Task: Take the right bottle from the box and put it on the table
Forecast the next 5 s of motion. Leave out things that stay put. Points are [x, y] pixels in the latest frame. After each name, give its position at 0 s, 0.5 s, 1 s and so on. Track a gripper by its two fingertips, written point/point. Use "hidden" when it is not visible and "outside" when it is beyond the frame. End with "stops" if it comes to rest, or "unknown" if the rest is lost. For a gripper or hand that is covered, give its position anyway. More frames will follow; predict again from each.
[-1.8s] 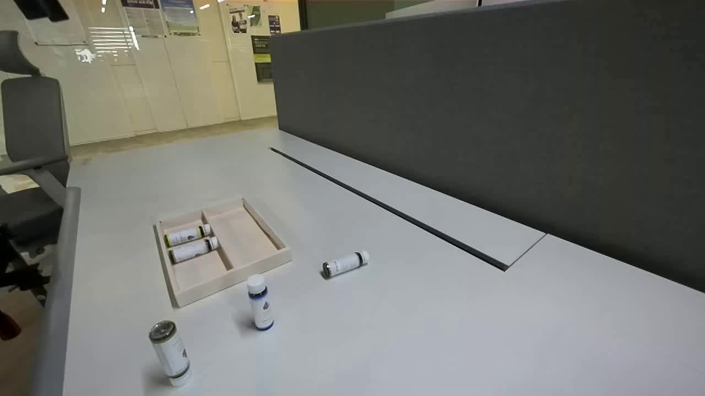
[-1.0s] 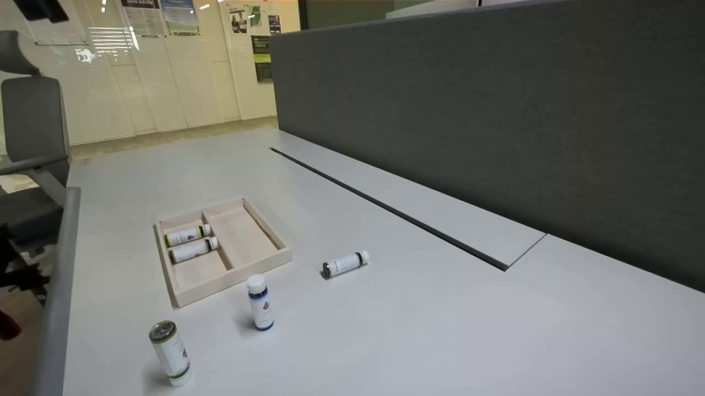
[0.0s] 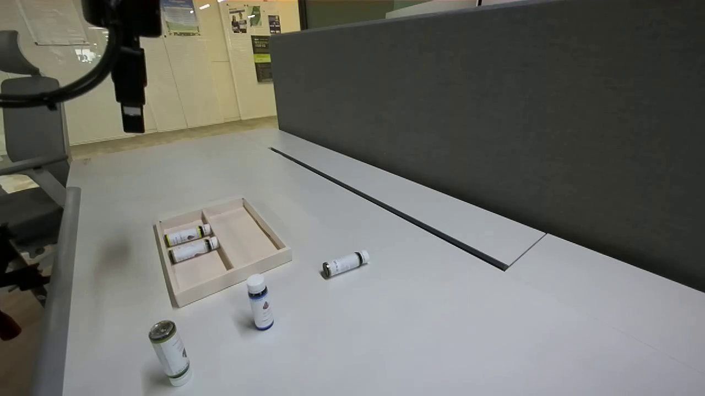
white bottle with brown contents: [194, 250] [194, 250] [194, 250] [194, 250] [194, 250] [194, 250] [194, 250] [194, 249] [195, 248] [196, 243] [205, 232]
gripper: [137, 131]/[135, 110] [141, 135]/[139, 114] [155, 183]/[150, 158] [181, 213]/[167, 188] [185, 216]/[171, 190] [194, 238]/[181, 209] [204, 254]/[190, 224] [204, 259]/[191, 233] [201, 257]/[195, 245] [198, 249]/[194, 241] [198, 227]/[193, 220]

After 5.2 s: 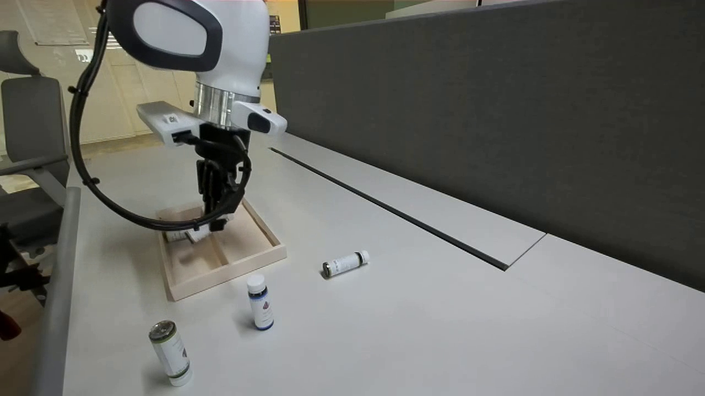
white bottle with brown contents: [209, 228] [257, 222] [298, 204] [303, 210] [317, 203] [331, 190] [333, 191] [333, 210] stops
gripper: [217, 230]/[211, 223] [266, 221]/[261, 215] [306, 204]/[301, 197] [310, 213]/[306, 206] [321, 206]/[316, 201] [336, 190]/[330, 186] [338, 191]/[333, 187] [338, 212]/[332, 208] [344, 203]/[339, 199] [345, 202]/[339, 197] [343, 208]/[337, 203]

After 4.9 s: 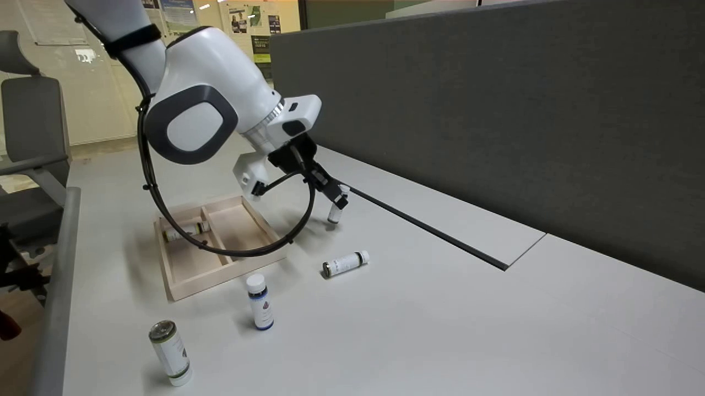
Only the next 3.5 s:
white bottle with brown contents: [338, 205] [336, 212] [336, 213] [339, 216] [341, 218] stops
gripper: [344, 205]/[338, 200] [341, 212]/[336, 208] [341, 212]/[335, 208] [340, 212]/[334, 208] [338, 217]/[328, 209] [333, 226]/[316, 210] [310, 220]/[292, 204] [286, 186]/[267, 172]

